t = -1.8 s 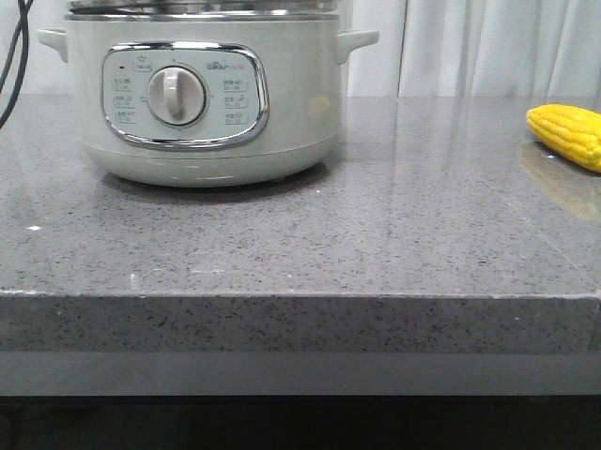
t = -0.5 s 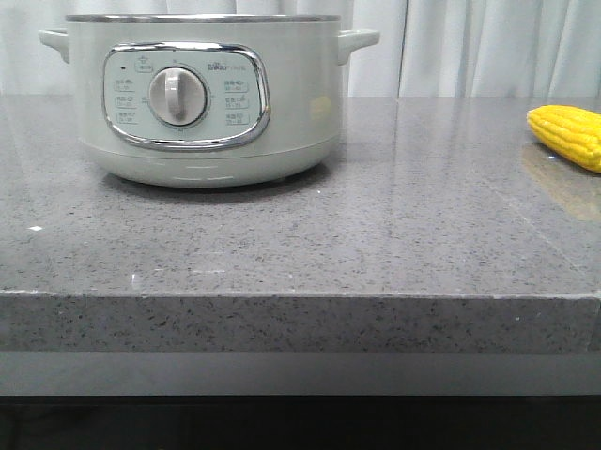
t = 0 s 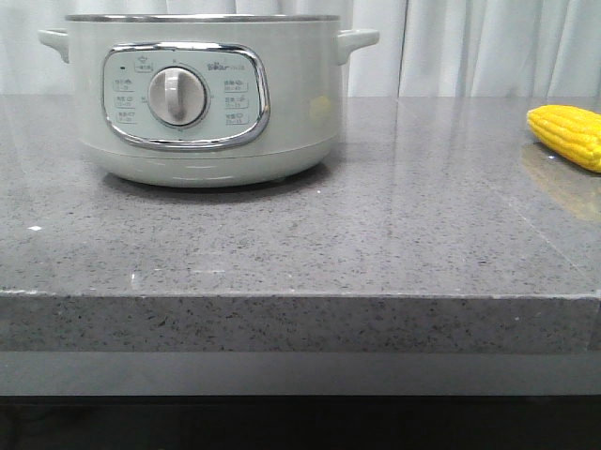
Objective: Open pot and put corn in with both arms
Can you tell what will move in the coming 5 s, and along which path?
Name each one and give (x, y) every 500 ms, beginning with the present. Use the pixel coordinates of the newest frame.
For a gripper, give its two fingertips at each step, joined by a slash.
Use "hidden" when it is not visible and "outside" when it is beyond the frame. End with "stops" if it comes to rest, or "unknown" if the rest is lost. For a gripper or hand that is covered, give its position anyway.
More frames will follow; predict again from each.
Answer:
yellow corn cob: (573, 138) (573, 138) (573, 138) (573, 138) (572, 137) (568, 71) hidden hidden hidden (242, 9) hidden
robot's right gripper: outside outside (590, 69)/outside (567, 131)/outside (577, 135)/outside (573, 39)/outside outside outside outside (245, 5)/(281, 13) (242, 12)/(284, 19)

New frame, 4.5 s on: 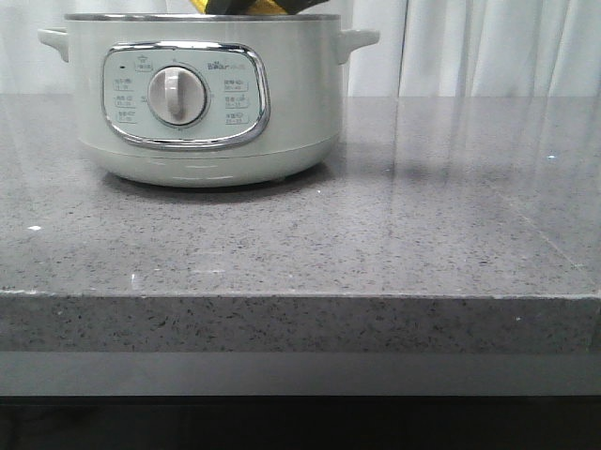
robot's right gripper: (245, 6)/(281, 14) (242, 12)/(284, 20) outside outside outside outside stops

